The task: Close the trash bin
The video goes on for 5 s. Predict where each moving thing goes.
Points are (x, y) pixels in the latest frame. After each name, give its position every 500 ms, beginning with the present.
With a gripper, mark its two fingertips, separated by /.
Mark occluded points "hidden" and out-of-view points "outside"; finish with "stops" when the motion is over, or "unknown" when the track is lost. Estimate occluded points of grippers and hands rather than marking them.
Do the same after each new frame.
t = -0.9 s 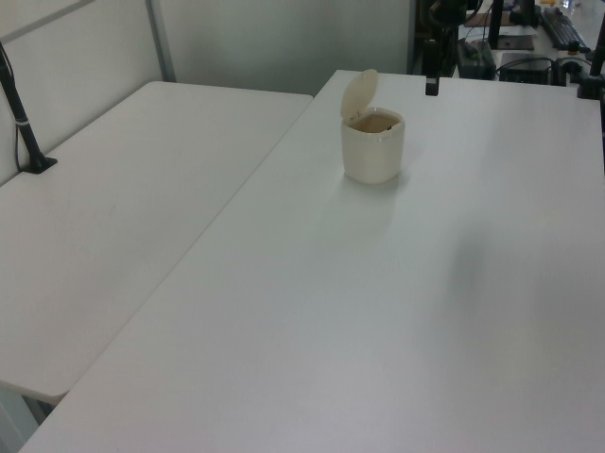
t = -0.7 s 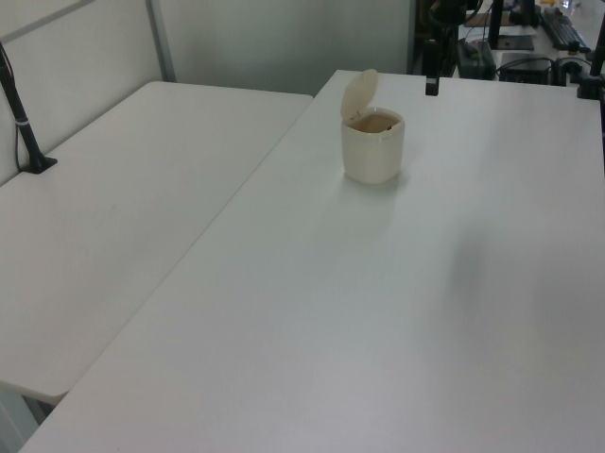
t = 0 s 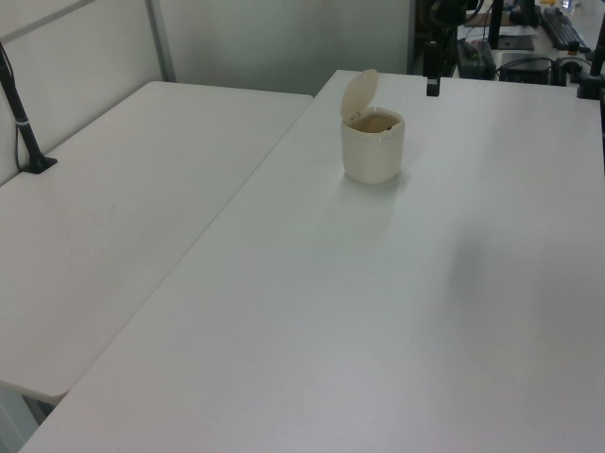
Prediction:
white trash bin lid: (359, 96) (359, 96) (359, 96) (359, 96) (359, 96) (359, 96) (359, 96) (362, 99) (369, 108) (372, 118) (372, 121)
gripper: (444, 76)/(433, 95) (439, 90)/(438, 92) (438, 90)/(438, 90) (409, 72)/(408, 72) (375, 50)/(375, 50) (360, 53)/(360, 53) (358, 62)/(358, 62) (364, 75)/(363, 75) (378, 98)/(377, 98) (380, 119)/(380, 119) (380, 122)/(380, 123)

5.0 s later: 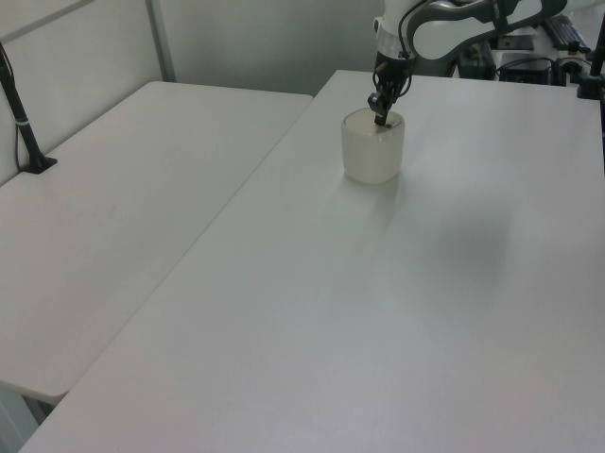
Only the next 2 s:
gripper: (380, 123)/(380, 123) (380, 123)/(379, 123) (380, 115)/(380, 116) (393, 105)/(393, 106) (419, 95)/(417, 99)

